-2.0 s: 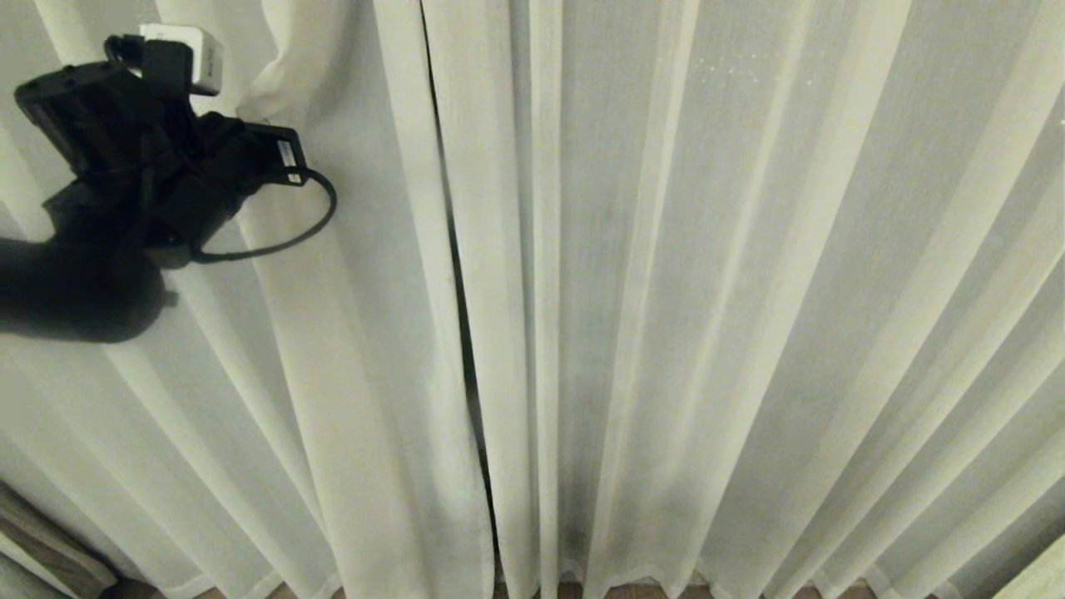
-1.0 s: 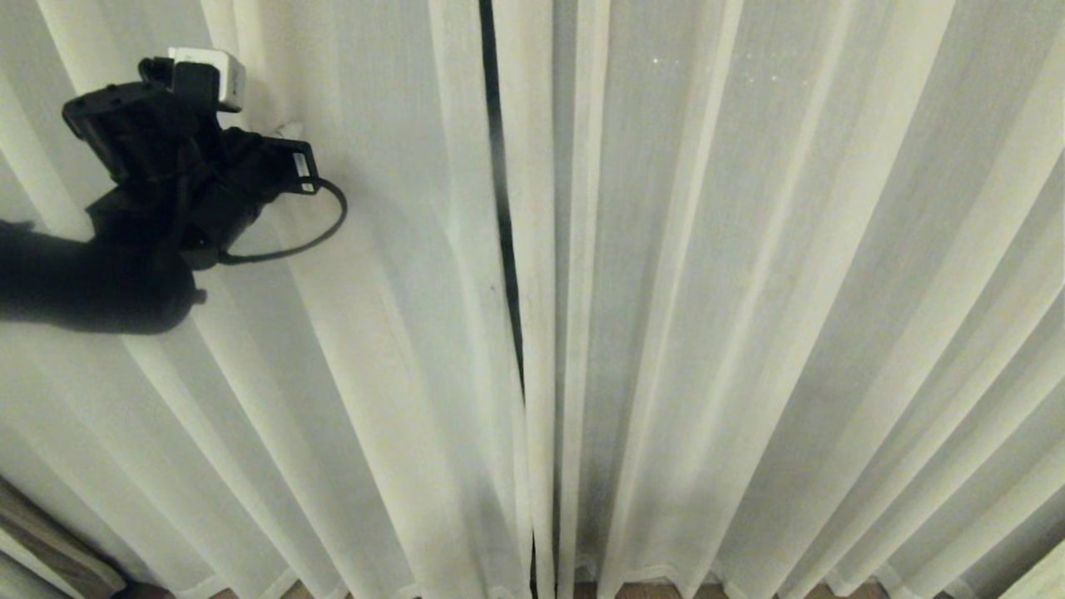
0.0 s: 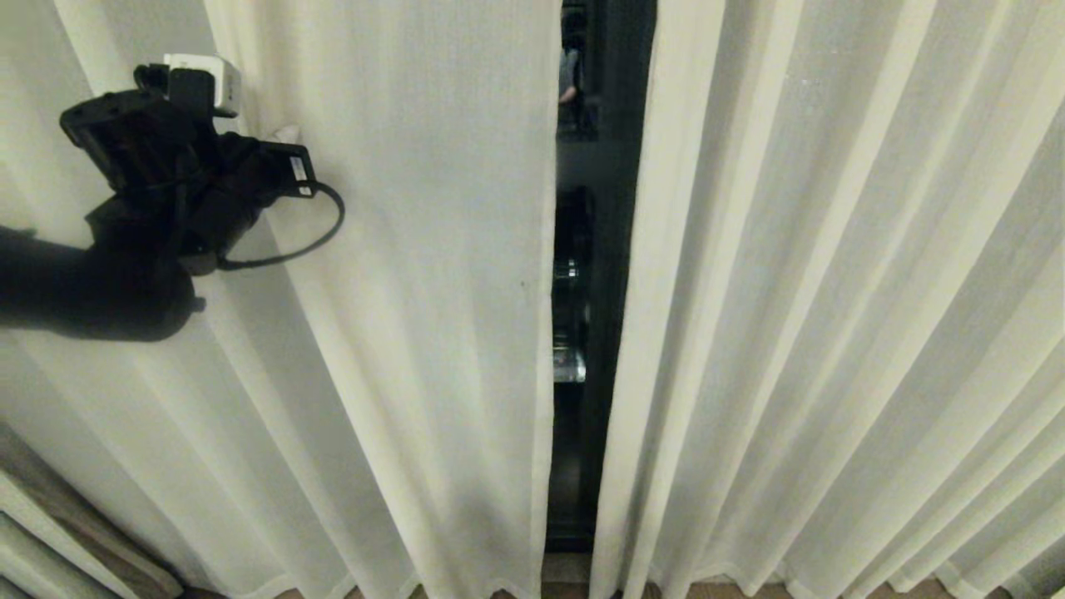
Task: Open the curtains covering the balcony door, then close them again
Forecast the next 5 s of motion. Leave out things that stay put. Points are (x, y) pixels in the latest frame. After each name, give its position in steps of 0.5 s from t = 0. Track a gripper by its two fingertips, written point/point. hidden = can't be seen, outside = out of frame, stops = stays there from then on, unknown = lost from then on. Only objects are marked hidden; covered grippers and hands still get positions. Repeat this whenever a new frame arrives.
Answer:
white sheer curtain panel: (296, 286) (307, 278) (317, 271) (324, 267) (325, 265) (315, 264) (307, 265) (259, 274) (207, 289) (162, 312) (136, 332)
white sheer curtain panel: (840, 296) (865, 307) (891, 319) (920, 341) (942, 358) stops
robot's left gripper: (286, 131)/(289, 131) (284, 133)/(287, 133) (282, 134)/(285, 134) (282, 132)/(285, 133) (280, 130)/(283, 130) (281, 128)/(284, 128) (219, 121)/(222, 121) (116, 109)/(119, 109) (52, 101)/(55, 101) outside outside

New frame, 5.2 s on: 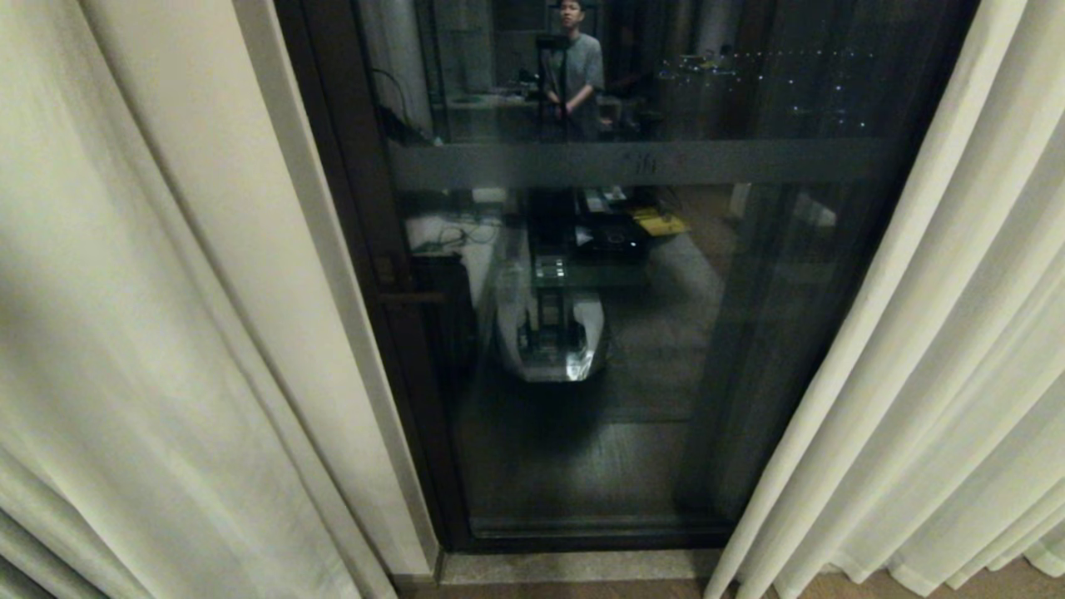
robot's left gripper: outside outside outside outside outside outside outside/(2, 110) outside/(22, 175) (50, 262)/(154, 251) (93, 427)/(201, 434) (107, 467)/(211, 490)

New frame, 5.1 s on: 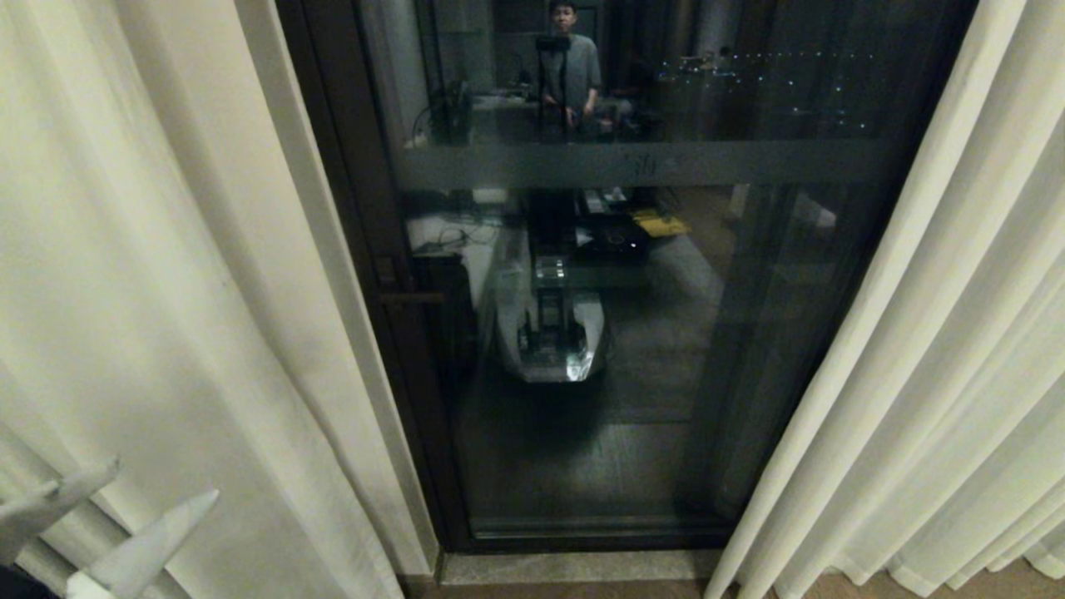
white sheer curtain panel: (141, 326) (141, 326) (141, 326) (141, 326) (141, 326) (141, 326) (141, 326) (141, 326) (140, 329) (130, 353) (117, 394)
white sheer curtain panel: (938, 354) (938, 354) (938, 354) (938, 354) (938, 354) (938, 354) (938, 354) (938, 354) (937, 353) (923, 338) (894, 321)
robot's left gripper: (105, 470)/(209, 493) (85, 483)/(188, 514) (87, 532)/(137, 546) (99, 582)/(102, 583) outside outside stops

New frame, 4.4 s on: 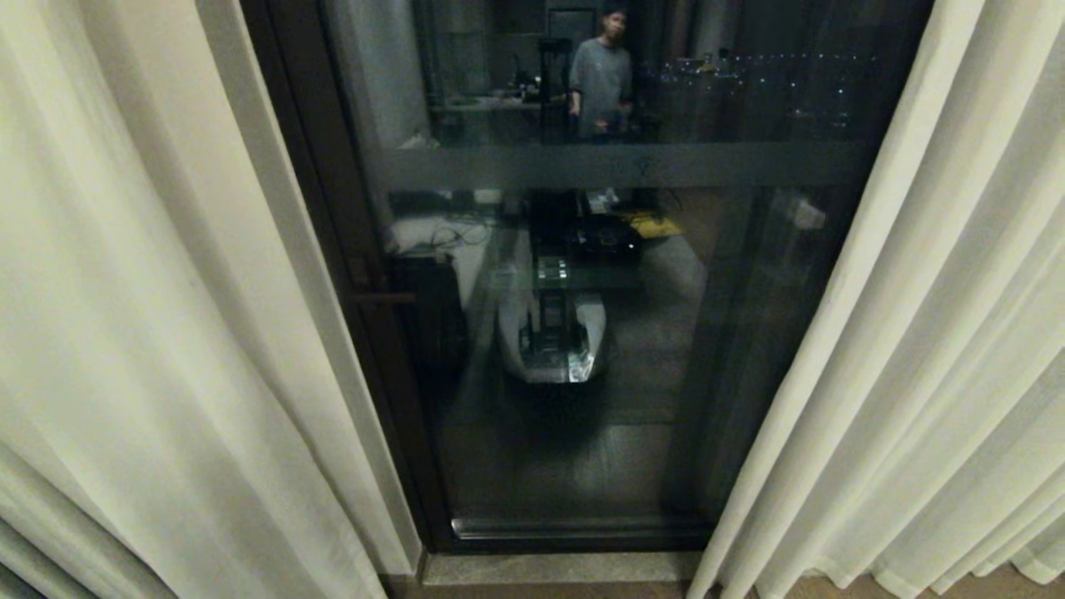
white sheer curtain panel: (133, 344) (120, 385) (107, 424) (95, 445) (88, 456) stops
white sheer curtain panel: (929, 341) (900, 324) (872, 308) (843, 300) (817, 295) stops

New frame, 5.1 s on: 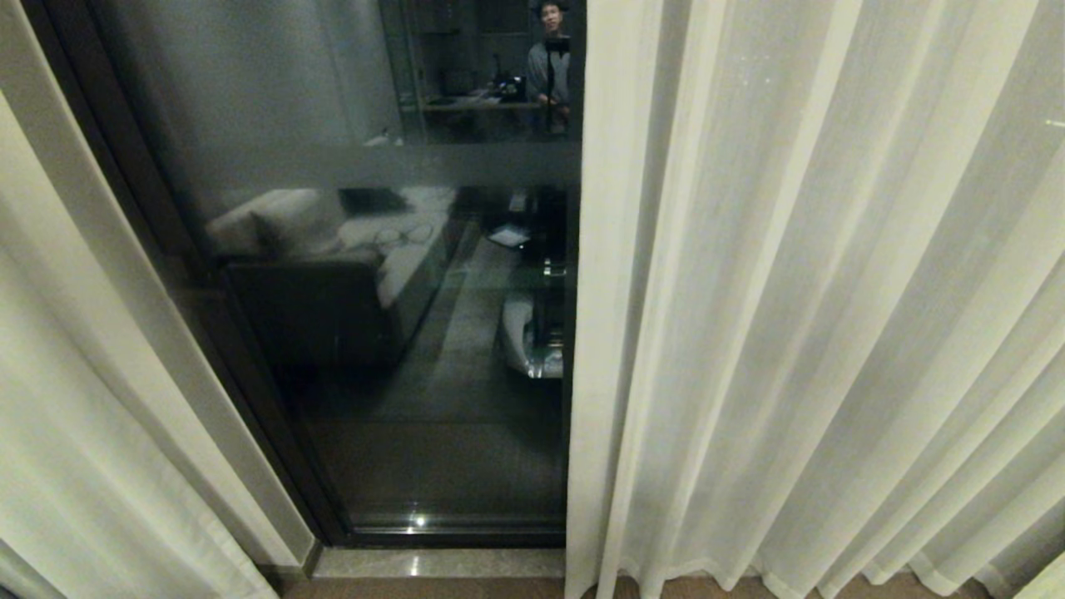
robot's right gripper: outside (908, 242)/(913, 238) (731, 210)/(768, 184) (674, 197)/(730, 173) (646, 165)/(714, 162) (634, 158)/(704, 160) (634, 157)/(704, 161) (652, 155)/(707, 159) (686, 138)/(688, 138) (701, 135)/(702, 135) (727, 117)/(728, 117)

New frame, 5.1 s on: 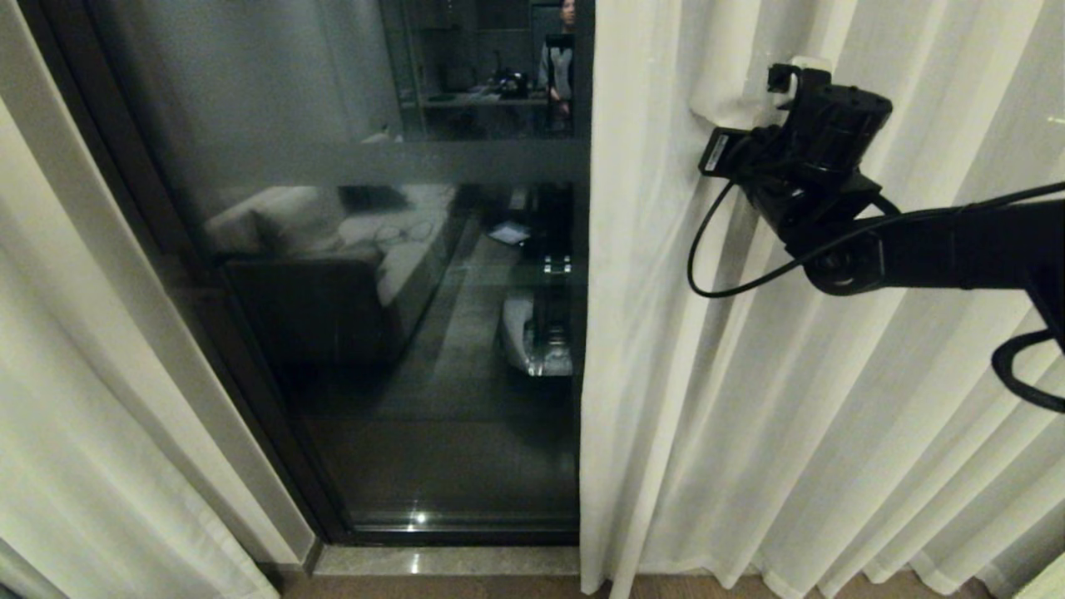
white sheer curtain panel: (88, 456) (88, 456) (88, 456) (88, 456) (88, 456) (88, 456) (88, 456) (88, 456) (87, 457) (80, 467) (73, 476)
white sheer curtain panel: (824, 295) (833, 296) (843, 298) (854, 300) (864, 301) (855, 301) stops
robot's right gripper: (731, 115)/(733, 115) (773, 102)/(776, 102) (838, 106)/(840, 107) (887, 109)/(890, 109) (907, 112)/(909, 113) (915, 117)/(917, 118) (932, 123)/(934, 123) (931, 130)/(933, 130) (933, 131)/(936, 132) (947, 132)/(950, 132) (960, 130)/(962, 130)

